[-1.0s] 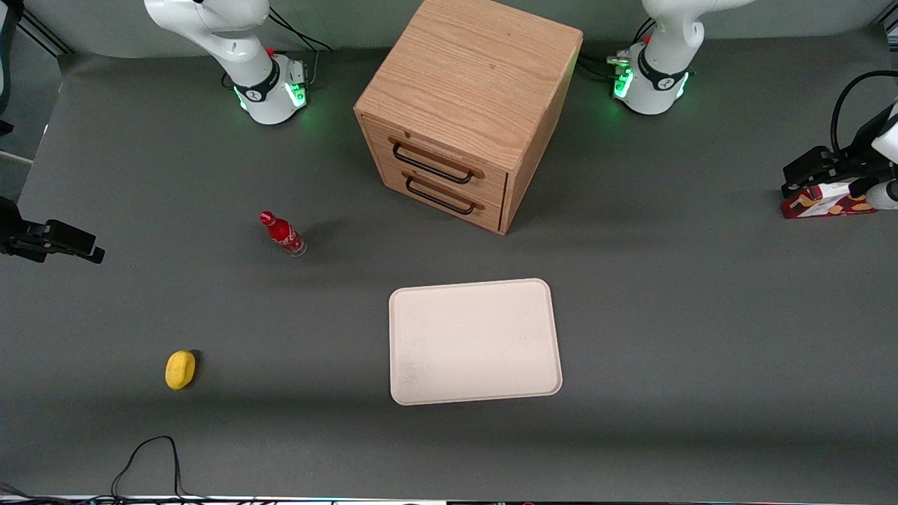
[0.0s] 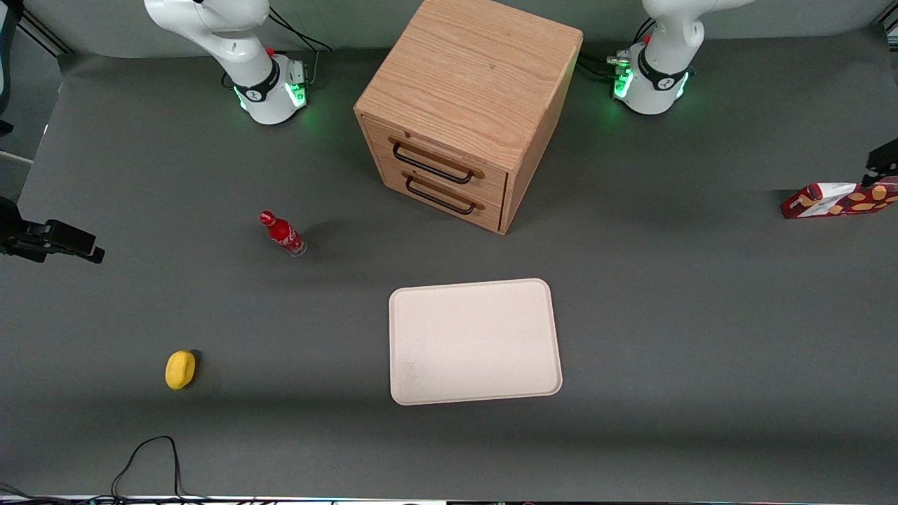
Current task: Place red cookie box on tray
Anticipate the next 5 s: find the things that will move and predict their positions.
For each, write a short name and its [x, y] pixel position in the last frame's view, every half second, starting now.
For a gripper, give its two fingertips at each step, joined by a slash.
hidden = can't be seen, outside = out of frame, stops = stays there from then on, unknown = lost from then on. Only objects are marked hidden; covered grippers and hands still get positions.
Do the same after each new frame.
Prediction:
red cookie box: [842, 199] [842, 199] [842, 199] [842, 199] [842, 199] [840, 200] [838, 212] [835, 225] [817, 236] [734, 242] [639, 262]
gripper: [869, 183]/outside outside [896, 163]/outside [865, 167]/[878, 200] [844, 174]/[854, 204] [844, 194]/[845, 197] [856, 212]/[856, 213] [870, 226]/[871, 227] [835, 219]/[837, 220] [744, 226]/[746, 226] [636, 263]/[638, 263]

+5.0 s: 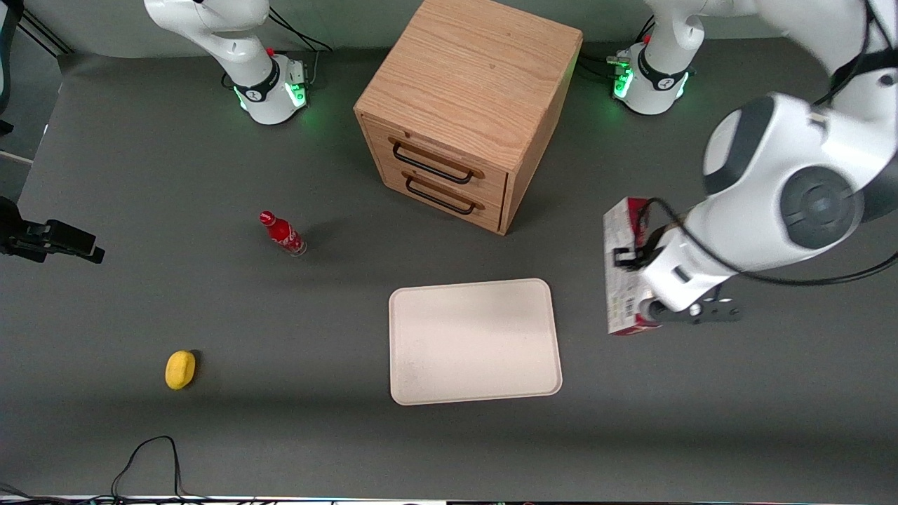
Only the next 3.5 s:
red cookie box: [631, 265] [572, 302] [541, 330] stops
gripper: [630, 266]/[632, 266] [563, 308]/[565, 308] [536, 332]/[537, 332] [539, 335]/[541, 335] [537, 333]/[541, 332] [522, 332]/[559, 327] [621, 299]/[675, 297] [740, 240]/[798, 241]

